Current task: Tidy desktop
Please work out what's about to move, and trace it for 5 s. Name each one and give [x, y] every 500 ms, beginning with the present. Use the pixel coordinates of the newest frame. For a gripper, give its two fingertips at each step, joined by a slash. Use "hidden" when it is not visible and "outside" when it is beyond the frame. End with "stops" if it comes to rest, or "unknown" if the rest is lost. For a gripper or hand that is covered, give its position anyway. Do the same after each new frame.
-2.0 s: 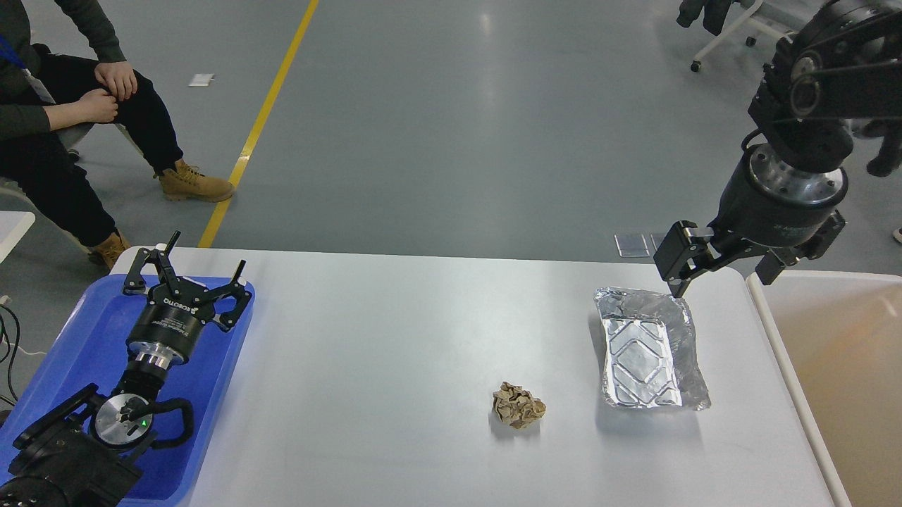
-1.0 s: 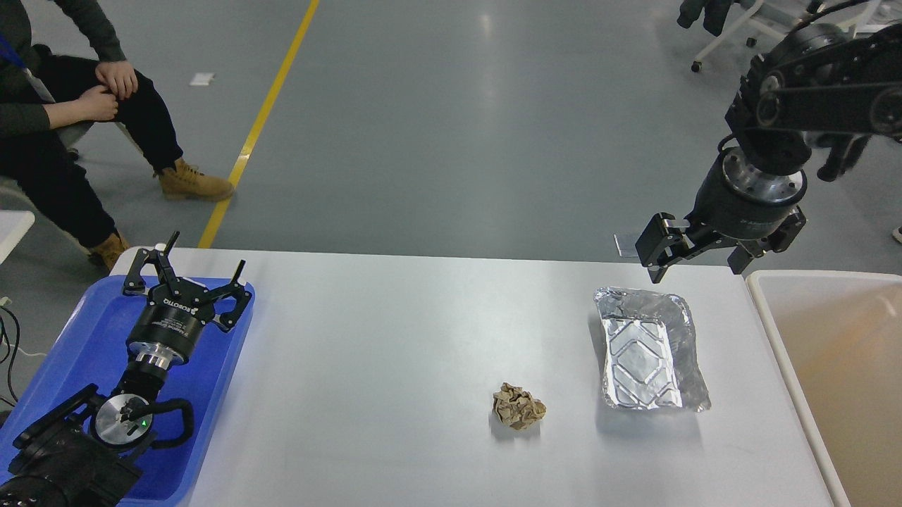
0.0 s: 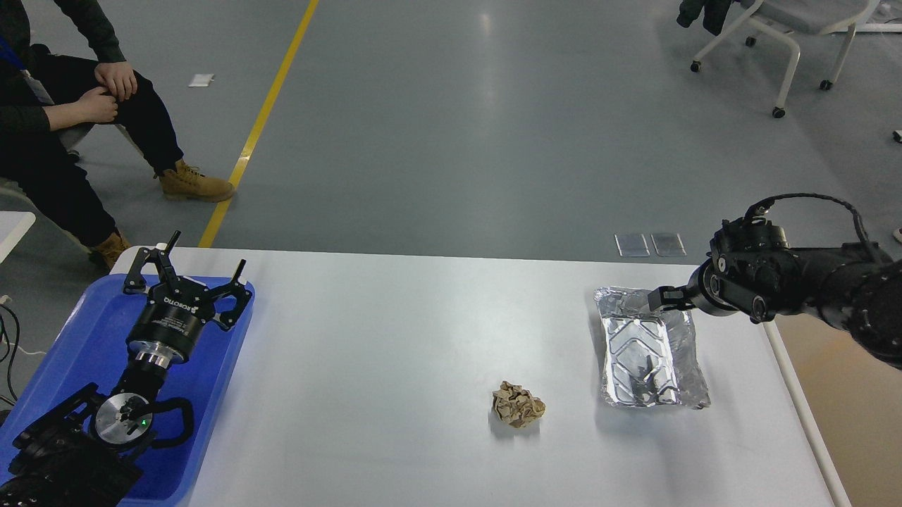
aluminum foil tray: [650, 349] [650, 349] [653, 349] [659, 352] [674, 364] [707, 319] [740, 274] [790, 186] [829, 130] [881, 149] [899, 184]
robot's right gripper: [657, 297]/[713, 294] [658, 321]/[713, 320] [665, 341]/[716, 341] [688, 343]/[696, 343] [688, 347]/[688, 347] [688, 338]/[688, 338] [751, 269]/[751, 269] [819, 162]/[819, 162] [876, 95]/[876, 95] outside outside

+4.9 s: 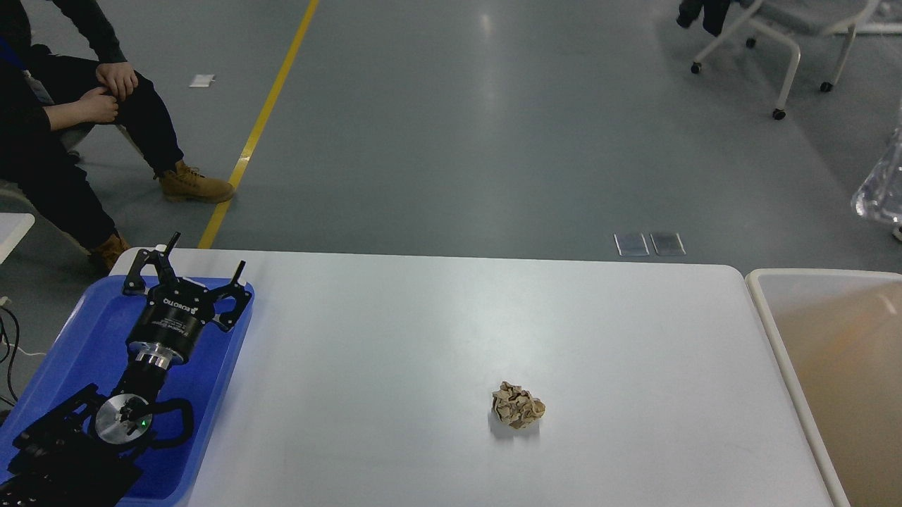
aluminum foil tray: [899, 176] [897, 214] [892, 291] [886, 341] hidden hidden hidden hidden hidden hidden hidden
robot's right gripper: outside outside outside outside outside outside outside [843, 67]/[872, 126] [768, 108]/[824, 147] [659, 167]/[729, 181] [621, 236]/[696, 227]

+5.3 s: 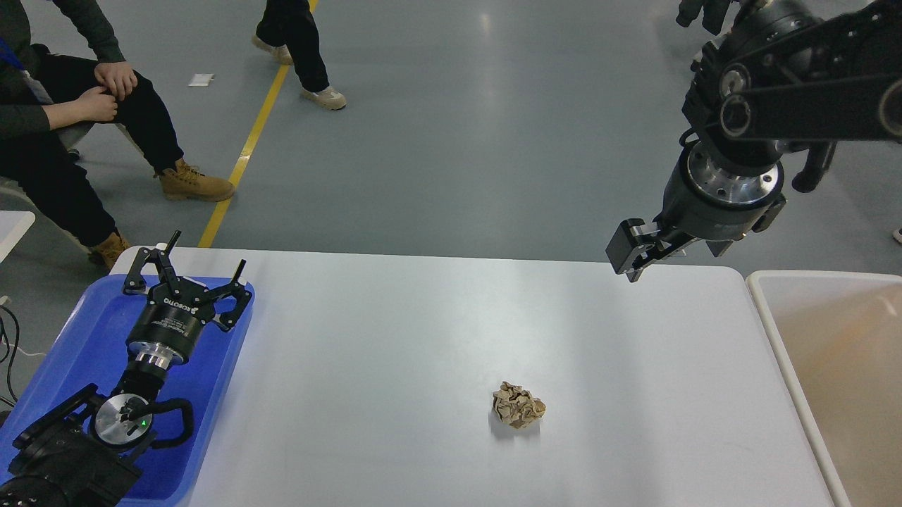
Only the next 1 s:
robot's right gripper: [618, 267]/[693, 247] [622, 293]/[697, 273] [617, 292]/[697, 289]

